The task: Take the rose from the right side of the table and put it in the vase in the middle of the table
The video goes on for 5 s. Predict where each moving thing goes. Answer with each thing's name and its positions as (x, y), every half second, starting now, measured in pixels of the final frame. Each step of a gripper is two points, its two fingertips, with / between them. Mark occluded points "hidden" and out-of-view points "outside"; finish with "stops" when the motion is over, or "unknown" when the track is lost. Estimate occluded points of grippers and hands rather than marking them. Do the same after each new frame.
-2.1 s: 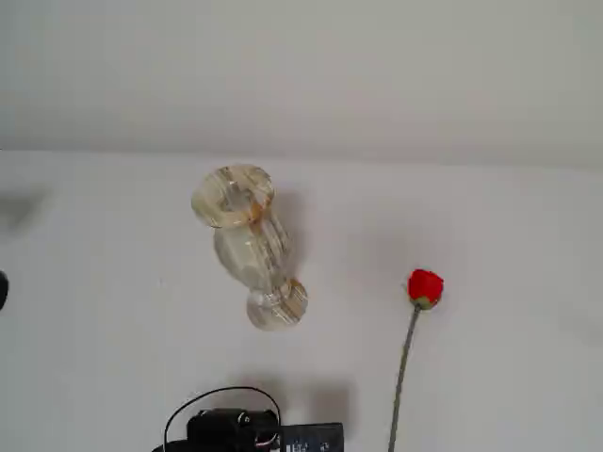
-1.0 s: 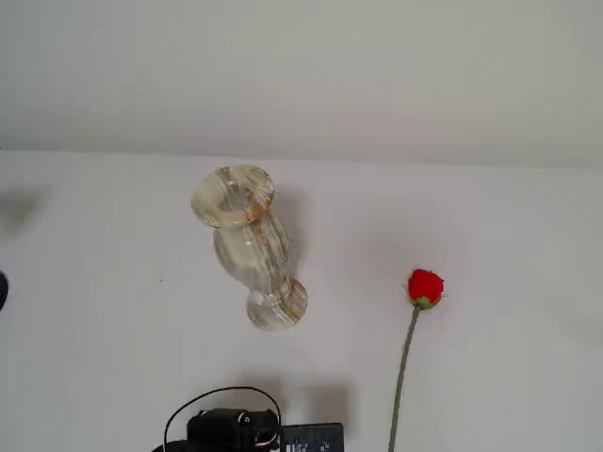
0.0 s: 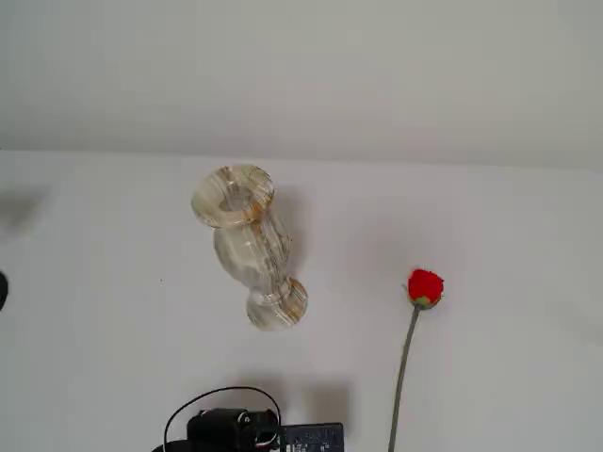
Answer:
red rose with stem: (411, 345) (411, 345) (411, 345) (411, 345) (410, 345) (409, 345) (408, 345) (393, 345) (383, 343) (380, 338) (372, 336)
black robot gripper: (265, 420)/(254, 420) (264, 419)/(253, 419) (279, 396)/(268, 394) (328, 328)/(309, 322) (379, 281)/(346, 276) (400, 295)/(367, 288) (422, 309)/(389, 301) (411, 310)/(393, 305) (392, 305)/(379, 304) (386, 303)/(370, 303) (373, 305)/(359, 305)

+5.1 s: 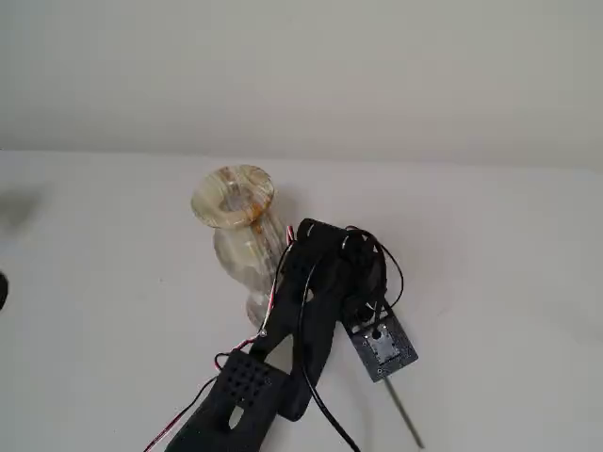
red rose with stem: (370, 335) (391, 312) (290, 202) (190, 93) (151, 79) (127, 90) (186, 117) (214, 131) stops
black robot gripper: (369, 306)/(356, 306) (396, 271)/(382, 270) (285, 164)/(272, 162) (175, 57)/(161, 55) (134, 48)/(120, 44) (110, 62)/(96, 58) (185, 81)/(167, 78) (253, 70)/(189, 90) (231, 19)/(166, 77) outside outside

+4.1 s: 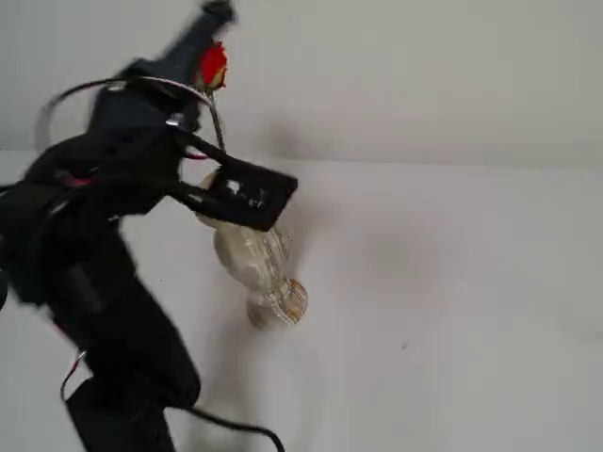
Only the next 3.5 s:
black robot gripper: (222, 8)/(160, 73) outside outside outside outside outside (246, 366)/(235, 363) (256, 385)/(246, 382)

